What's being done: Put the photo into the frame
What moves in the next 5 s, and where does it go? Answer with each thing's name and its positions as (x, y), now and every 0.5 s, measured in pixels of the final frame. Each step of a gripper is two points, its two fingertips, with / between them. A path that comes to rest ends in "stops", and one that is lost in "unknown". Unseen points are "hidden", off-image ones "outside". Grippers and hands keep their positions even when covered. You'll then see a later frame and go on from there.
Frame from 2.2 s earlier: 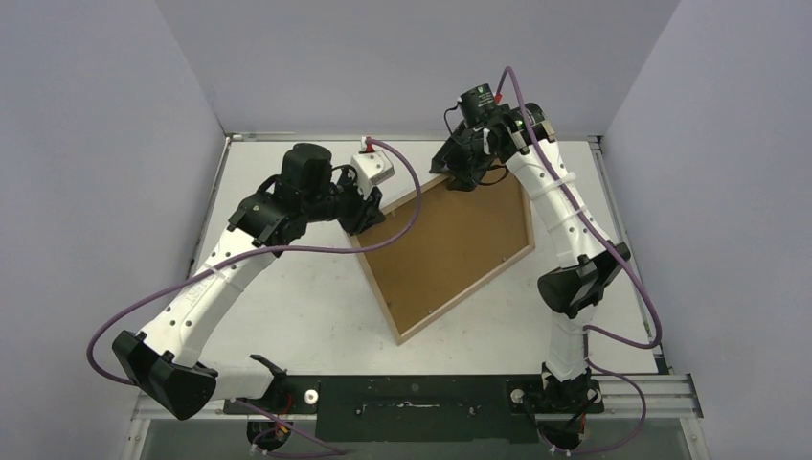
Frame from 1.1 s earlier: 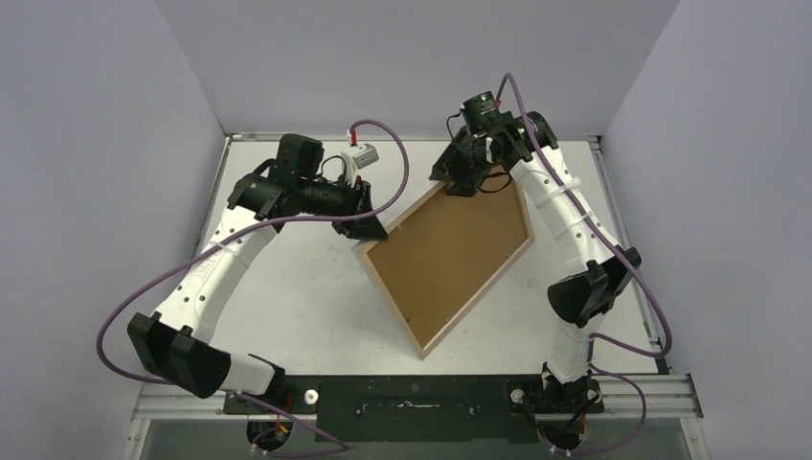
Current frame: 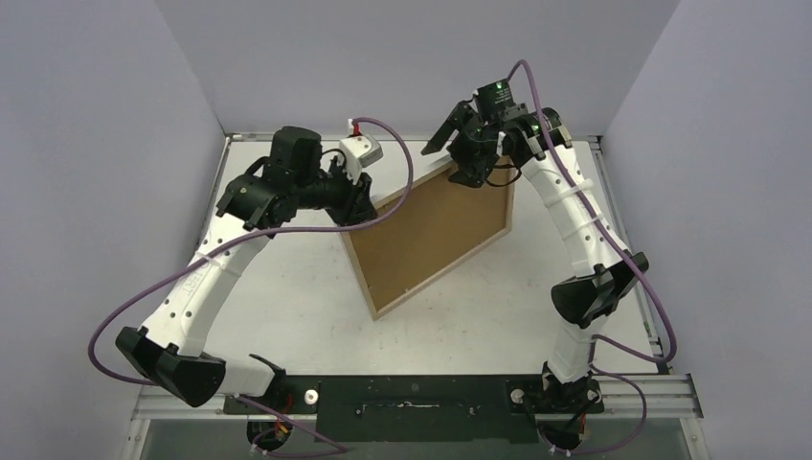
white picture frame with photo: (431, 226) (403, 202) (415, 211) (427, 212) (431, 213) (435, 212) (439, 205) (425, 214) (411, 225) (407, 238) (403, 236)
robot's left gripper: (371, 204)/(376, 211) (363, 188)/(369, 196) (388, 209)/(393, 218) (401, 215)/(406, 224) (404, 218)/(409, 228) (401, 201)/(429, 236) (357, 188)/(393, 195) (326, 231)/(360, 226) (313, 246)/(346, 236) (305, 269)/(337, 253) (300, 289)/(331, 268)
robot's right gripper: (425, 152)/(451, 177) (429, 142)/(453, 169) (439, 159)/(465, 187) (456, 176)/(479, 199) (468, 186)/(476, 197) (476, 180)/(483, 189) (483, 178)/(490, 185) (474, 194)/(480, 199) (464, 206)/(469, 211) (464, 227)/(471, 233) (456, 234)/(464, 240)

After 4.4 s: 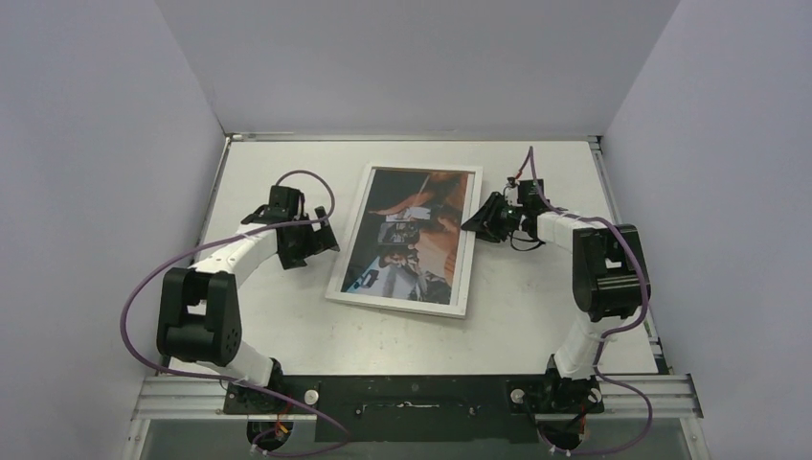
robot's left gripper: (306, 263)/(338, 248) (300, 288)/(331, 267) (317, 285)/(337, 267) (321, 247)/(332, 235) (318, 215)/(329, 206) (320, 216)/(332, 206) (316, 221)/(332, 208) (313, 237)/(330, 222) (321, 234)/(334, 220) stops
robot's right gripper: (464, 227)/(470, 233) (457, 231)/(464, 238) (461, 251)/(468, 259) (450, 251)/(457, 259) (431, 250)/(437, 259) (417, 252)/(433, 274) (463, 205)/(487, 226) (496, 215)/(522, 231) (480, 218)/(502, 235) (472, 244)/(501, 256) (466, 246)/(496, 248)

